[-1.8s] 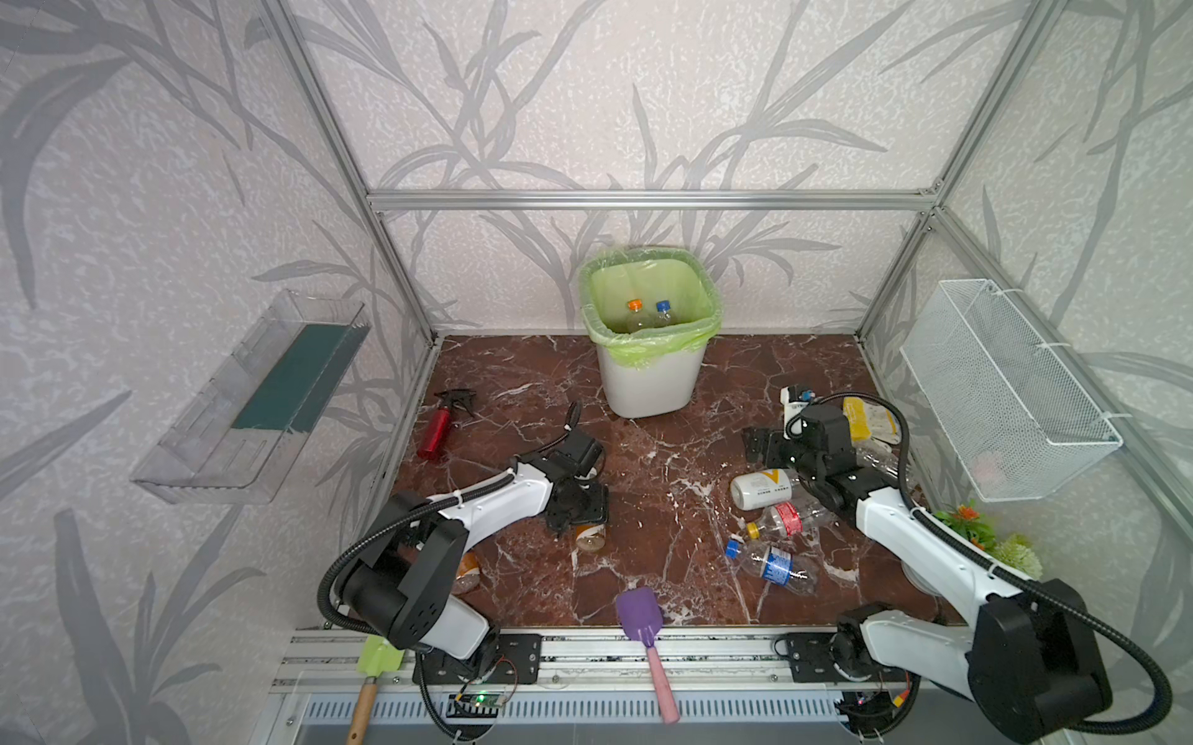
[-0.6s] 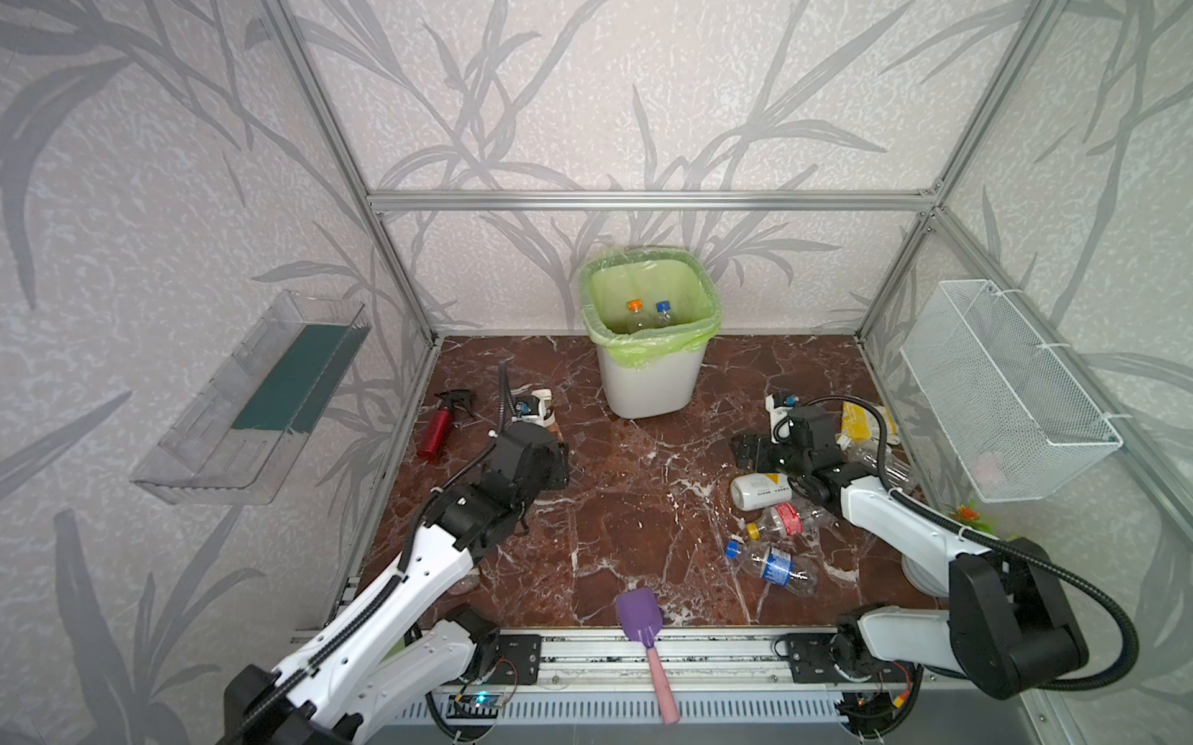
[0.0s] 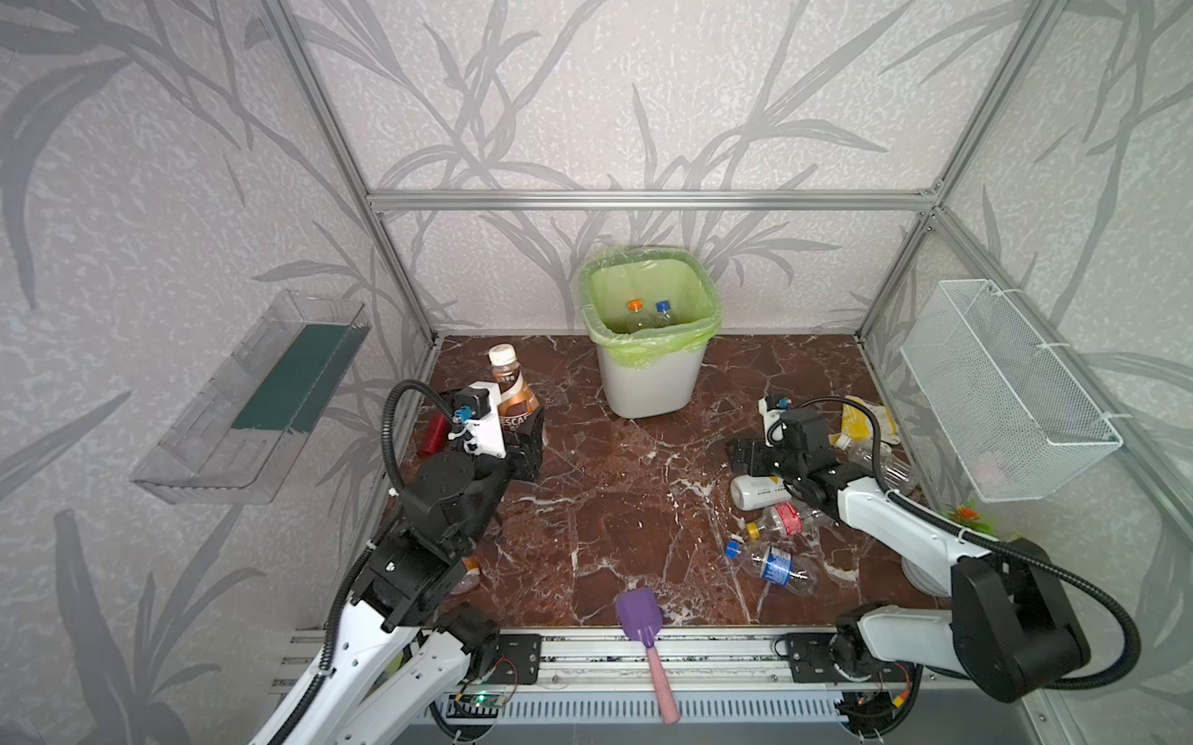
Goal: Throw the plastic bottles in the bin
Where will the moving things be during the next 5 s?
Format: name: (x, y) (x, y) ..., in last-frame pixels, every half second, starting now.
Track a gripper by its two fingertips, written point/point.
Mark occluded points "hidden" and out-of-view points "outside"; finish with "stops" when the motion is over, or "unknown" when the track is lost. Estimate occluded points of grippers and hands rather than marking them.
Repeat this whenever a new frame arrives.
brown coffee bottle: (515, 387) (639, 190) (666, 293) (675, 328) stops
blue-label water bottle: (774, 564) (774, 564) (774, 564) (774, 564) (774, 564) (774, 566) (771, 576) (764, 588) (758, 590) (703, 551) (674, 527)
robot's left gripper: (513, 404)/(544, 408) (602, 199)/(660, 202) (522, 310)/(582, 317) (500, 395)/(554, 401) stops
robot's right gripper: (725, 446)/(765, 446) (719, 442)/(758, 442) (726, 443)/(768, 438) (741, 467)/(786, 454) (723, 520)/(761, 497) (739, 555)/(783, 541) (738, 567)/(783, 556) (727, 588)/(768, 574) (729, 586)/(760, 575) (668, 541)/(692, 529) (650, 536)/(681, 517)

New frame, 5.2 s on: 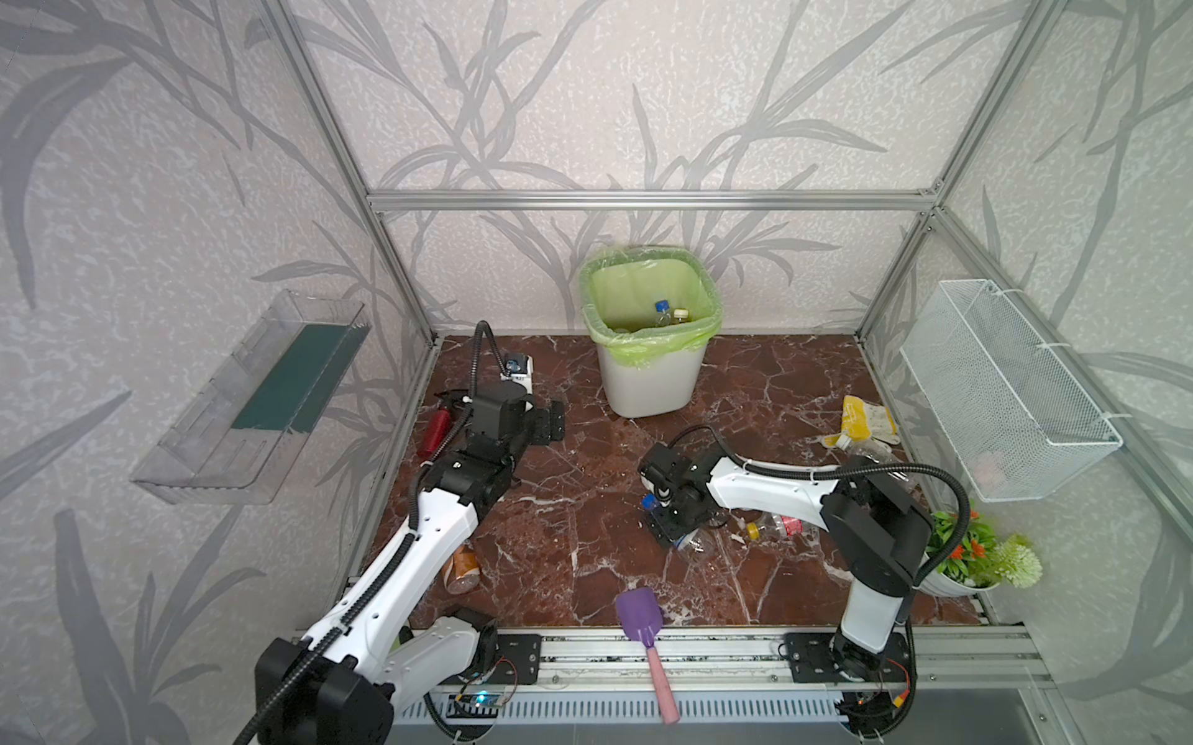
blue-label water bottle: (673, 525) (678, 516) (719, 454) (776, 386) (723, 223) hidden hidden hidden hidden hidden hidden
robot's left gripper: (509, 398)/(559, 401) (513, 399)/(562, 402) (514, 400)/(562, 402) (514, 399)/(562, 402) (508, 396)/(557, 398) (543, 398)/(588, 409) (565, 405)/(607, 420) (557, 402)/(601, 416) (551, 401)/(595, 415) stops
robot's right gripper: (657, 539)/(687, 519) (667, 530)/(689, 517) (697, 459)/(721, 447) (765, 417)/(795, 405) (674, 256)/(719, 239) (767, 343)/(817, 337) (803, 453)/(852, 470) (814, 429)/(863, 434) (832, 435)/(876, 427) (846, 457)/(889, 444) (849, 461)/(890, 445)

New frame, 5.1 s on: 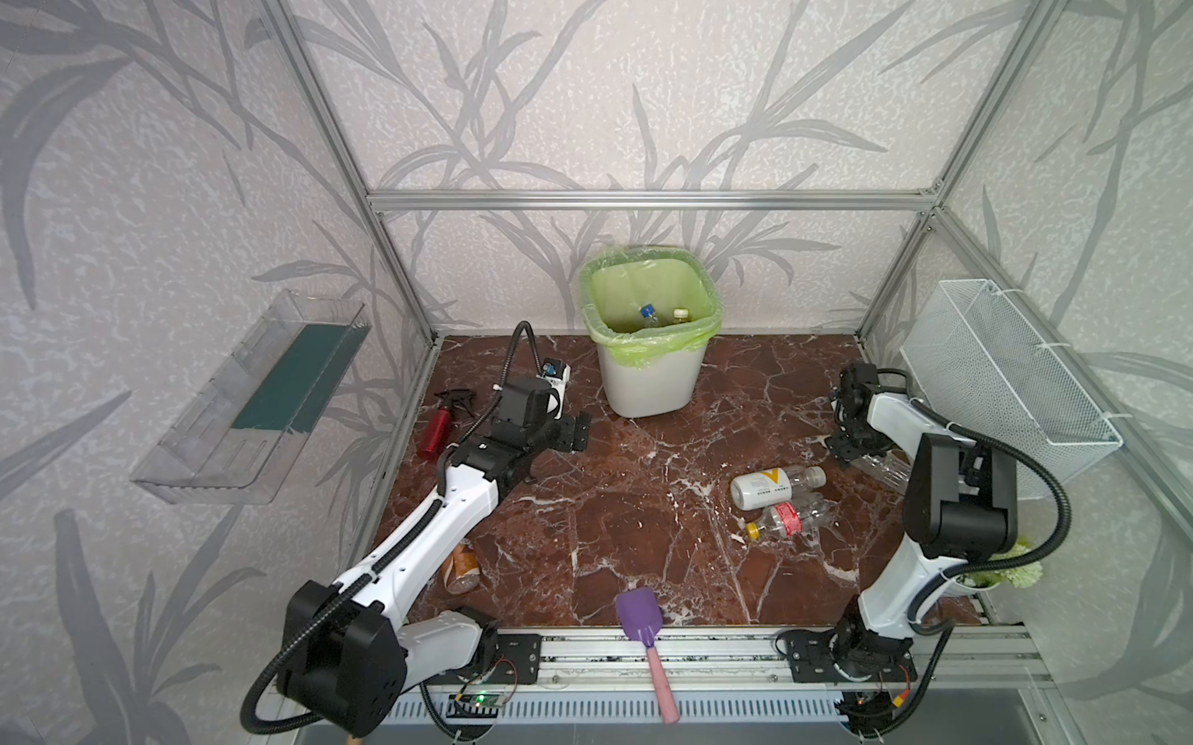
clear unlabeled bottle: (880, 467) (874, 469) (868, 466) (857, 461) (833, 432) (798, 421) (835, 408) (852, 415) hidden hidden hidden
robot's right gripper: (847, 462)/(888, 446) (844, 464)/(882, 447) (843, 461)/(878, 447) (834, 455)/(862, 445) (802, 414)/(829, 404) (773, 399)/(804, 392) (811, 383)/(848, 376) (801, 362)/(837, 350) (683, 276)/(726, 259) (781, 354)/(834, 343) (800, 447)/(849, 461)

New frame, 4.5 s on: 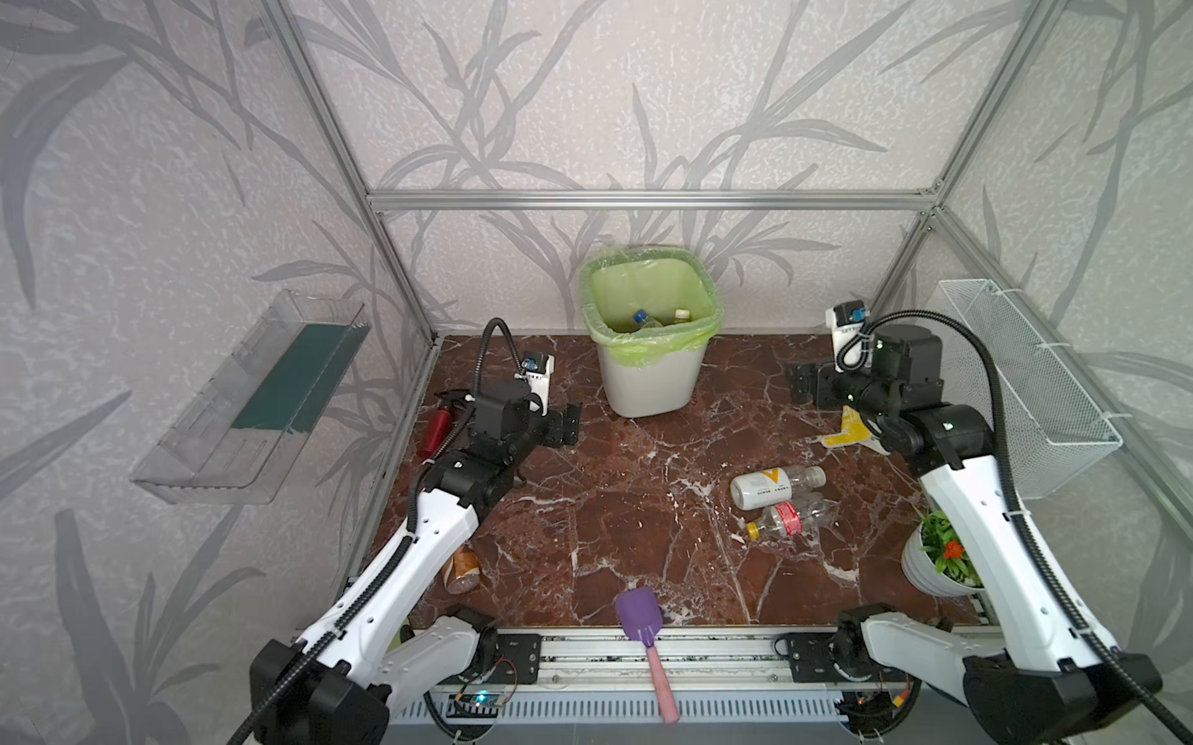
bottle with white and yellow label: (775, 486) (775, 486) (775, 486) (775, 486) (775, 486) (775, 486) (775, 486) (761, 487) (737, 491) (733, 497) (726, 503)
robot's left gripper: (536, 394)/(581, 404) (551, 402)/(594, 414) (553, 405)/(595, 415) (553, 405)/(595, 416) (547, 403)/(588, 411) (509, 398)/(543, 392) (511, 399)/(546, 394) (513, 402)/(551, 398) (550, 410)/(590, 417) (598, 433)/(634, 455) (642, 458)/(672, 491)
robot's right gripper: (784, 366)/(838, 357) (800, 448)/(848, 462) (794, 450)/(839, 469) (793, 448)/(838, 468) (793, 448)/(838, 468) (788, 435)/(832, 443) (792, 447)/(832, 465) (775, 451)/(810, 471) (745, 450)/(778, 467) (733, 455)/(767, 470) (714, 457)/(745, 474)

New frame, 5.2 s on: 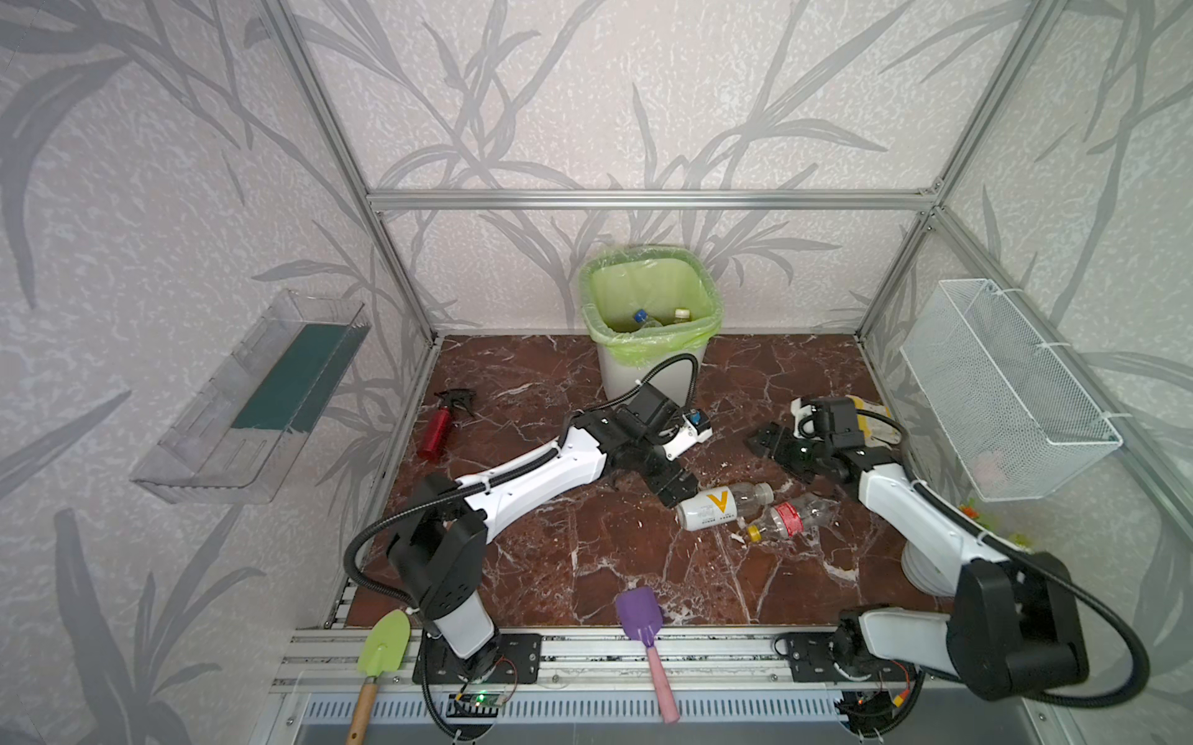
bottle with white and yellow label: (723, 505) (717, 494) (712, 483) (708, 468) (675, 438) (582, 424) (561, 348) (645, 302) (638, 318) stops
robot's left gripper: (670, 458)/(697, 496) (702, 480)/(722, 519) (694, 472)/(709, 502) (690, 467)/(704, 492) (660, 438)/(680, 462) (560, 430)/(596, 444) (549, 360)/(590, 370) (594, 266)/(648, 281) (506, 341)/(563, 346) (498, 393)/(549, 397) (488, 390)/(538, 391)
robot's right gripper: (744, 440)/(776, 459) (792, 416)/(824, 437) (787, 423)/(819, 444) (786, 424)/(818, 444) (781, 432)/(812, 452) (766, 432)/(801, 446) (753, 432)/(789, 443) (748, 434)/(786, 443) (767, 432)/(812, 433) (760, 503)/(790, 468) (802, 548)/(811, 498)

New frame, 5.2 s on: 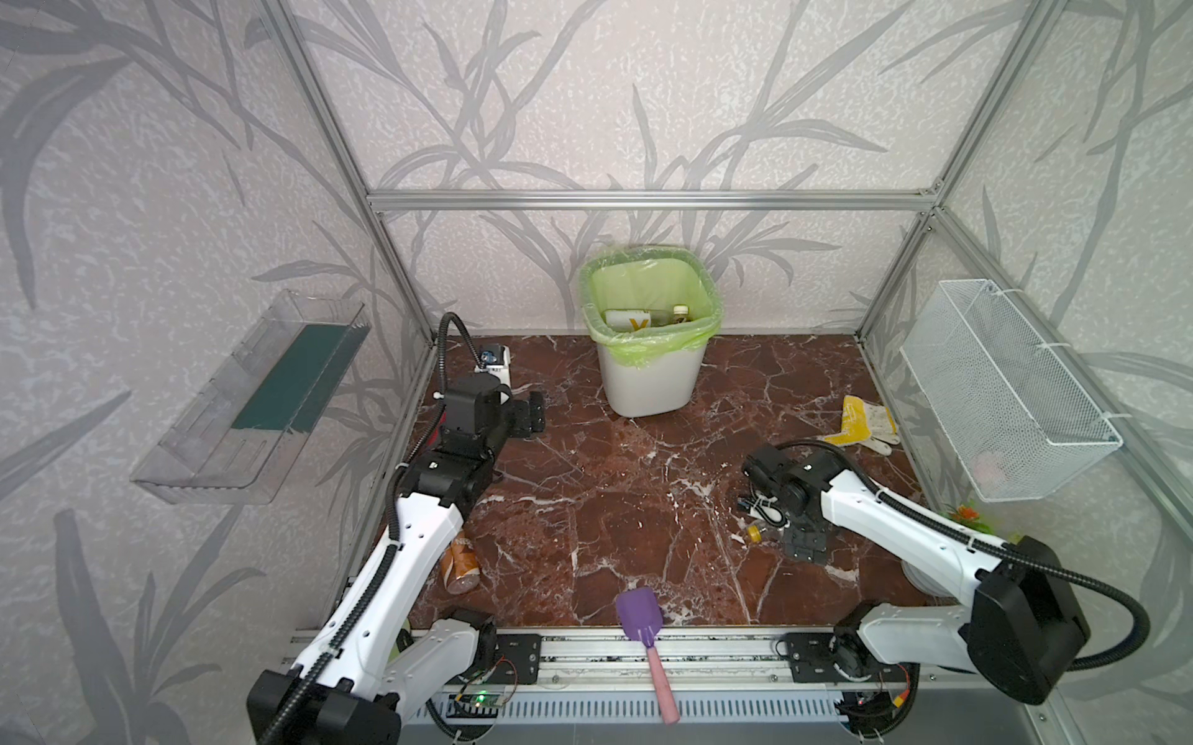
red-label bottle with yellow cap: (790, 520) (790, 523) (788, 523) (784, 520) (774, 497) (770, 453) (765, 386) (660, 277) (645, 318) stops
robot's left gripper: (489, 390)/(538, 391) (493, 391)/(539, 392) (496, 391)/(540, 392) (497, 392)/(540, 392) (497, 392)/(539, 392) (500, 392)/(541, 392) (503, 398)/(542, 393) (497, 402)/(536, 395) (492, 397)/(533, 388) (472, 415)/(515, 401) (458, 423)/(500, 411)
robot's right gripper: (811, 551)/(815, 498) (791, 539)/(795, 489) (779, 539)/(784, 495) (770, 533)/(777, 502) (757, 512)/(769, 486) (743, 448)/(767, 428) (767, 388)/(801, 371) (662, 262)/(698, 241) (744, 326)/(792, 307) (787, 413)/(834, 417) (799, 425)/(846, 435)

